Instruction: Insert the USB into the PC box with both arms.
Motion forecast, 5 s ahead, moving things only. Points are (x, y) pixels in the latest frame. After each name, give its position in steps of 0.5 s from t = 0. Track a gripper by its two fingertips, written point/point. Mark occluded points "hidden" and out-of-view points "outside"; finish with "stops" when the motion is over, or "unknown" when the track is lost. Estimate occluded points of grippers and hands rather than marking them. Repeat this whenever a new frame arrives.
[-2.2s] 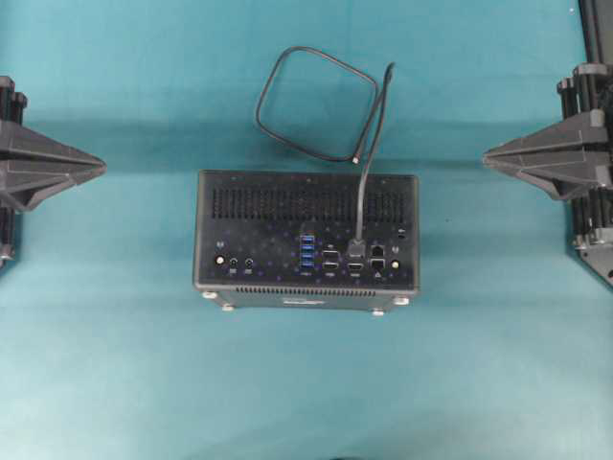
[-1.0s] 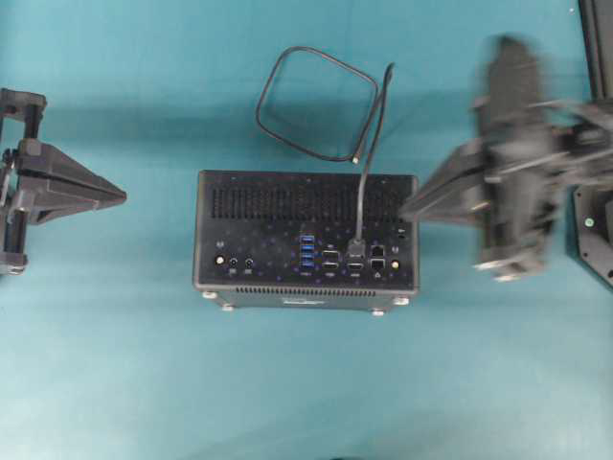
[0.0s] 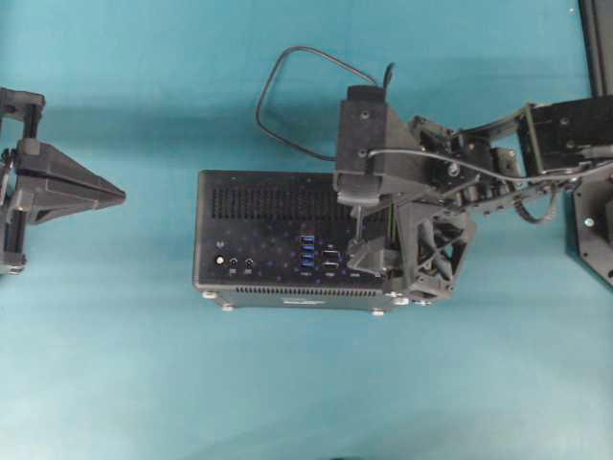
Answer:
black USB cable plug: (356, 247) (356, 247) (356, 245) (350, 240) (336, 236) (322, 231) (314, 228) hidden hidden hidden (308, 234)
robot's right gripper: (357, 271)/(361, 213) (356, 265)/(358, 220) (358, 253)/(359, 235) (346, 230)/(346, 220) (310, 226)/(310, 216) (309, 228)/(310, 218) (314, 236)/(314, 226) (314, 240)/(314, 230) (305, 233)/(306, 223) (313, 233)/(313, 223) (314, 237)/(314, 227)

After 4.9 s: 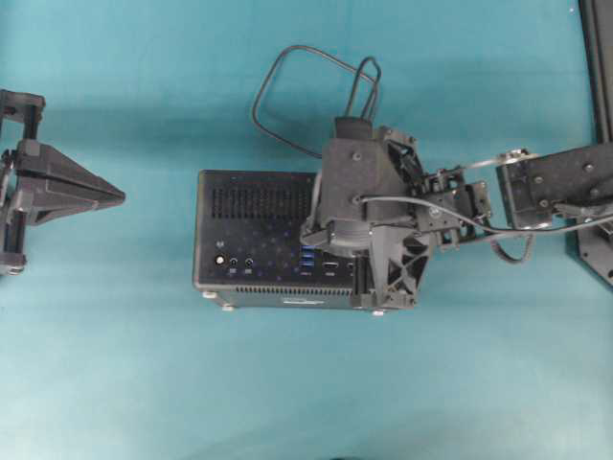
robot's right gripper: (315, 235)/(315, 225) (312, 242)/(312, 232) (313, 250)/(314, 226) (304, 253)/(305, 198) (302, 235)/(302, 199) (304, 232)/(304, 214) (308, 231)/(308, 215) (312, 243)/(312, 228) (312, 230)/(312, 215) (315, 244)/(315, 230) (313, 237)/(313, 222)

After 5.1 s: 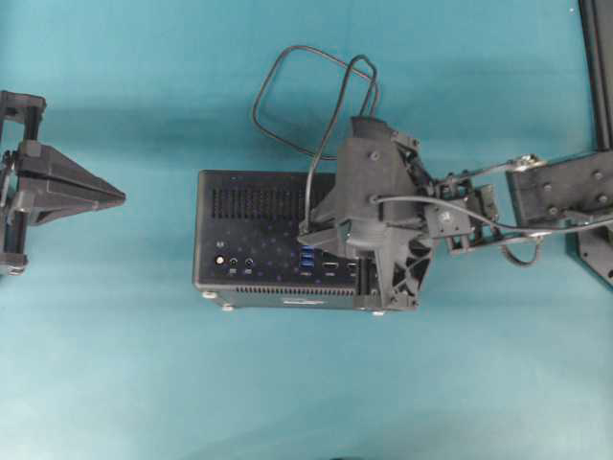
robot's right gripper: (312, 238)/(313, 224) (309, 250)/(310, 224) (306, 252)/(308, 202) (309, 231)/(309, 224) (309, 239)/(309, 233) (313, 241)/(313, 235) (310, 235)/(311, 229) (312, 245)/(312, 239) (312, 239)/(312, 233) (312, 233)/(312, 227) (314, 241)/(314, 234)

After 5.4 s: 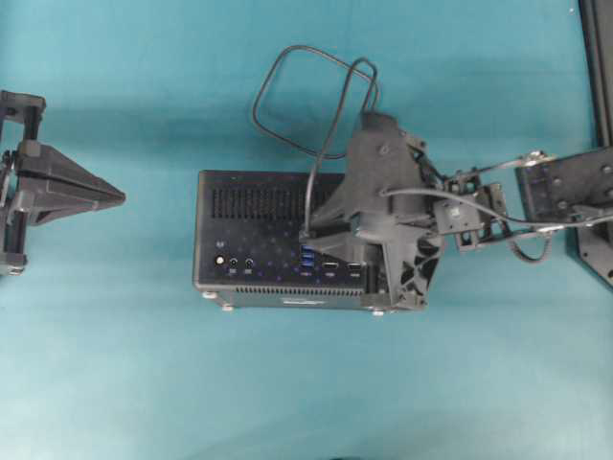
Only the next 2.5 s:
robot's right gripper: (316, 249)/(317, 221) (321, 248)/(325, 191) (376, 237)/(379, 178) (414, 243)/(414, 182) (429, 247)/(425, 186) (439, 246)/(435, 186)

